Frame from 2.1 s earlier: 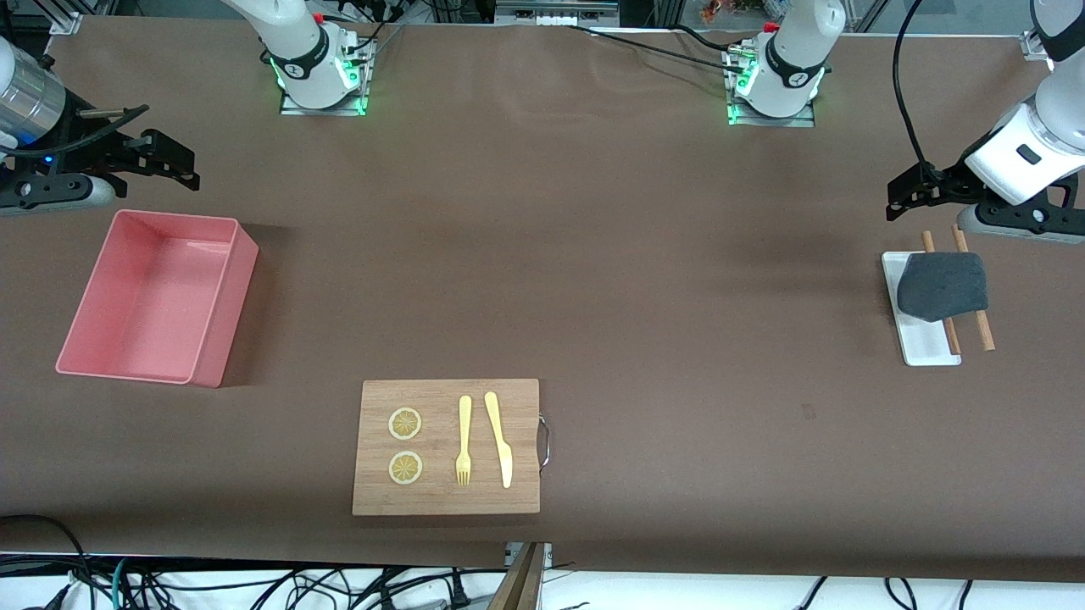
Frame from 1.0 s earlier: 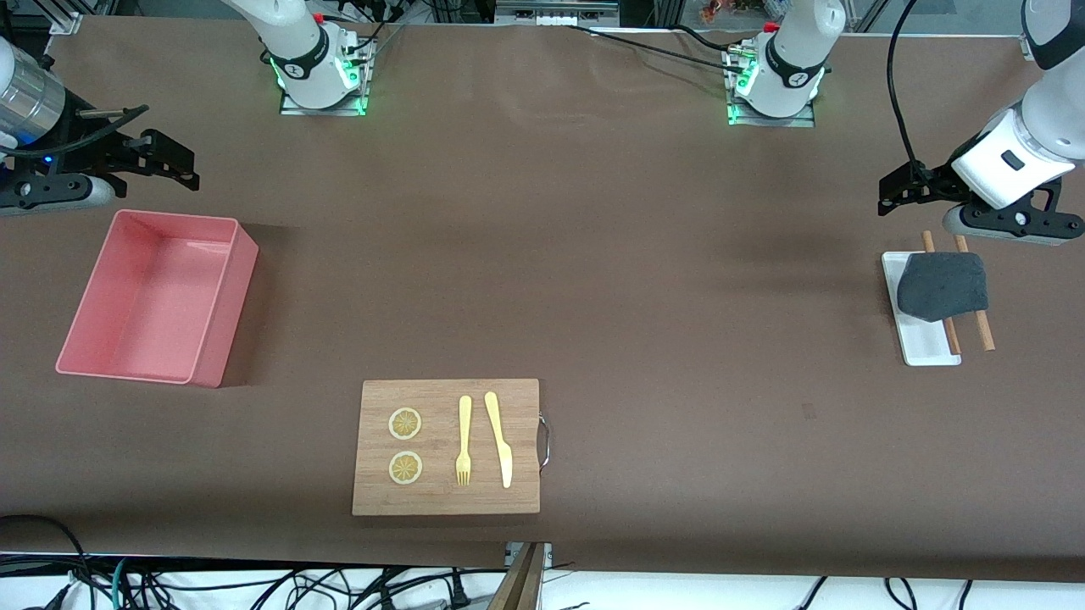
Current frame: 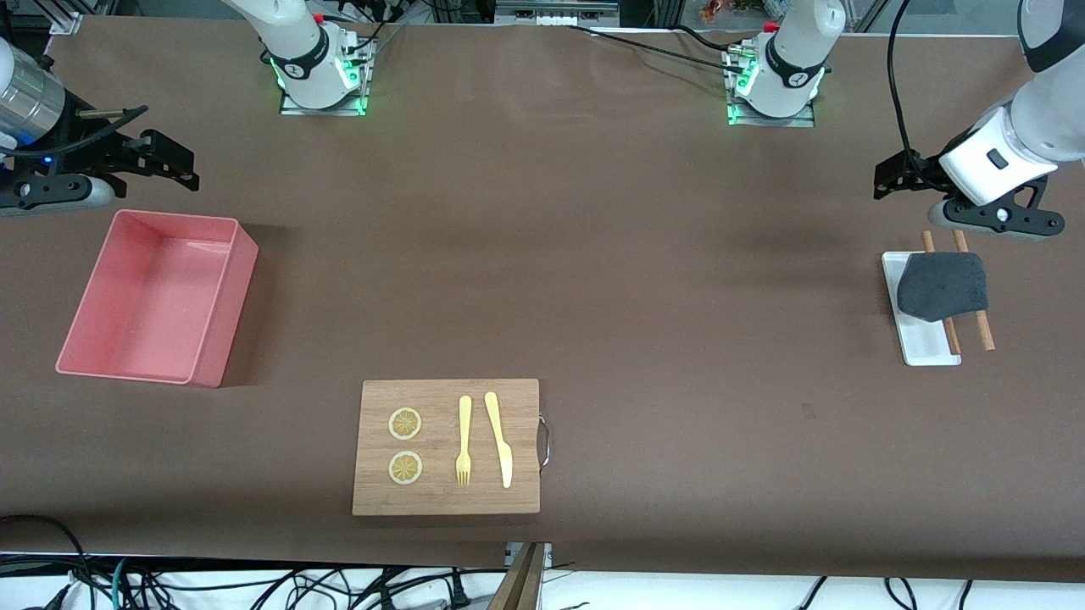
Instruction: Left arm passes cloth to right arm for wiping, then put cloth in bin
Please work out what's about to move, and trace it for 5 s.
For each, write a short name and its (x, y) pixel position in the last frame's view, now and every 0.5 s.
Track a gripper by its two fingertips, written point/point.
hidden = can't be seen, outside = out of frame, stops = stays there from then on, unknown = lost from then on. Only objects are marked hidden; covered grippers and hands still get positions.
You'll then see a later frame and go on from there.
robot's left gripper: (878, 193)/(941, 203) (872, 213)/(930, 235) (869, 258)/(917, 288) (875, 293)/(913, 327) (885, 293)/(919, 323) (889, 297)/(911, 320) (897, 293)/(922, 318) (896, 302)/(918, 325) (896, 297)/(917, 319) (902, 309)/(902, 309) (905, 313)/(906, 313)

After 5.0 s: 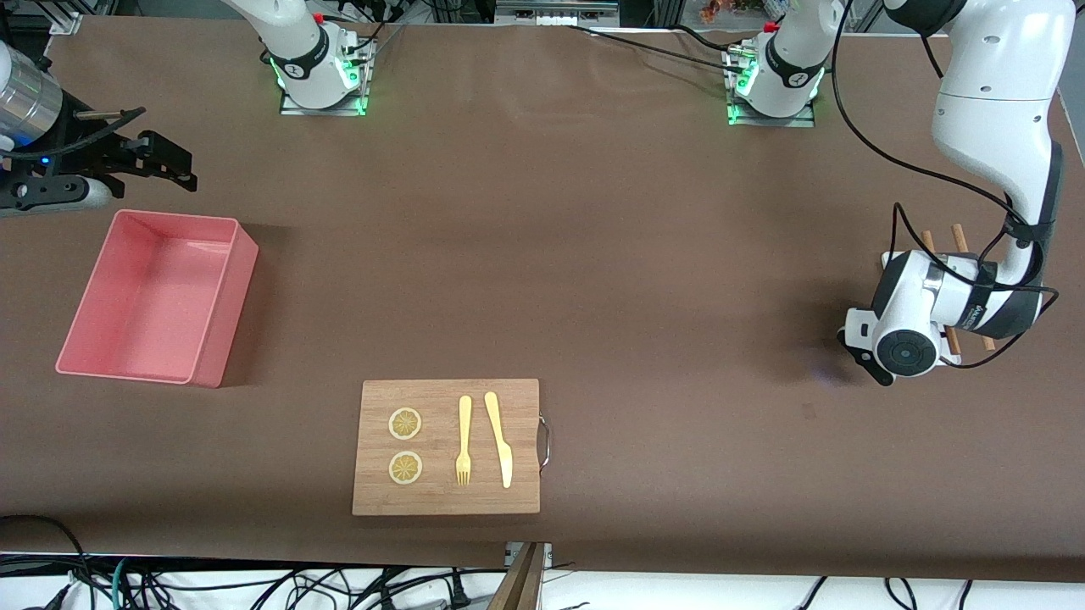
grey and pink cloth: (941, 285) hidden hidden (744, 290) (655, 273) (560, 255) (520, 240) (532, 247) (523, 236) stops
robot's left gripper: (905, 313)/(906, 313) (876, 313)/(877, 313) (847, 284)/(848, 284) (766, 255)/(766, 256) (641, 226)/(641, 226) (531, 203)/(531, 203) (519, 199)/(520, 199) (516, 195)/(516, 195) stops
robot's right gripper: (125, 191)/(191, 185) (125, 191)/(191, 185) (125, 191)/(191, 185) (125, 192)/(191, 186) (136, 191)/(203, 181) (301, 190)/(343, 141) (399, 252)/(399, 189) (455, 280)/(441, 224) (508, 278)/(495, 223) (524, 266)/(512, 213) (526, 256)/(519, 220)

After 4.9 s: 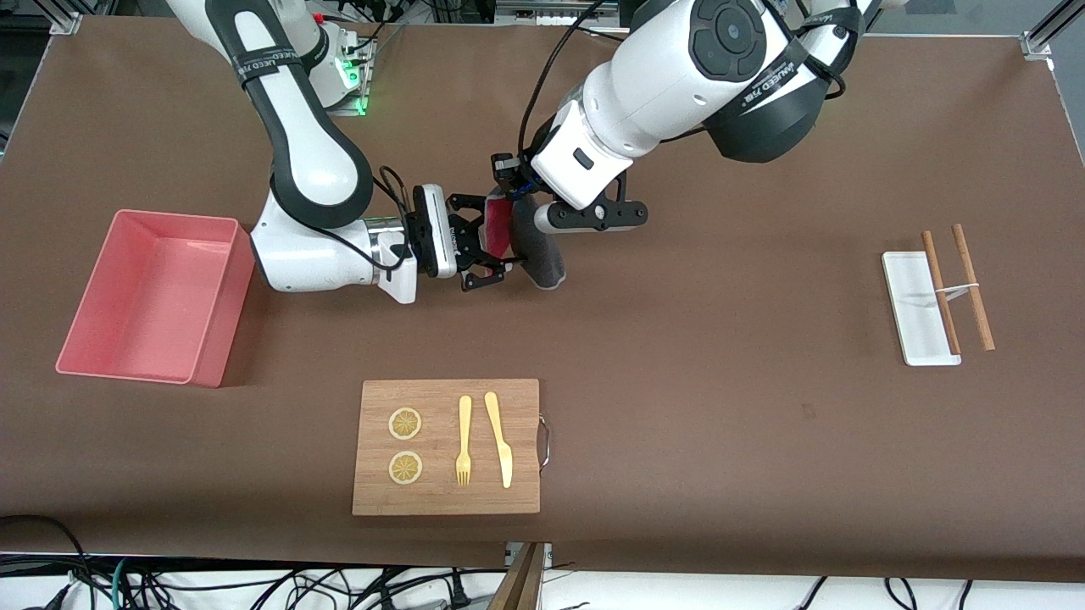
grey and pink cloth: (526, 241) (519, 241) (494, 243) (432, 241) (326, 254) (259, 258) (241, 261) (253, 277) (275, 299) (293, 317) (309, 313)
robot's left gripper: (509, 191)/(509, 191) (510, 192)/(510, 192) (505, 197)/(524, 197) (528, 213)/(587, 209) (663, 250)/(727, 252) (779, 259)/(847, 271) (877, 235)/(951, 250) (887, 218)/(956, 230) (888, 209)/(956, 220) stops
robot's right gripper: (525, 259)/(516, 216) (525, 241)/(524, 240) (502, 249)/(502, 248) (435, 231)/(435, 229) (320, 218)/(320, 216) (258, 219)/(259, 217) (243, 225)/(245, 224) (259, 251)/(261, 250) (283, 289)/(285, 289) (296, 310)/(297, 310) (327, 313)/(329, 312)

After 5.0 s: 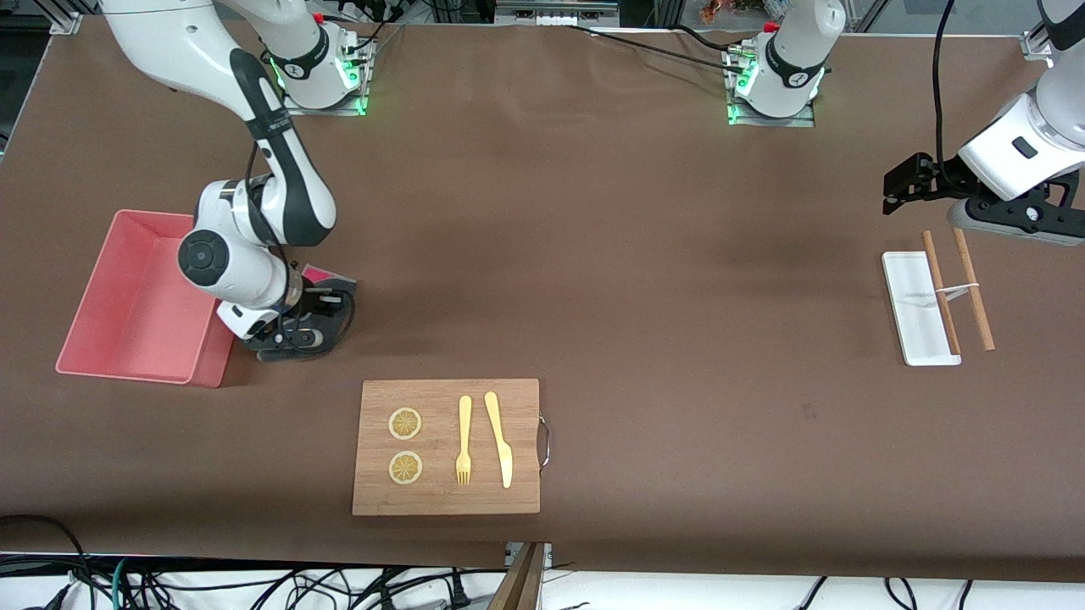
grey and pink cloth: (309, 313) (390, 309) (449, 291) (426, 303) (389, 308) (309, 310) (251, 307) (179, 285) (145, 276) (199, 310) (197, 312)
robot's right gripper: (327, 313)/(329, 312) (408, 296)/(410, 297) (474, 279)/(475, 279) (428, 298)/(429, 298) (370, 305)/(371, 305) (292, 306)/(293, 306) (250, 296)/(252, 296) (167, 251)/(169, 250) (128, 246)/(131, 245) (103, 264)/(145, 253) (101, 227)/(164, 220)

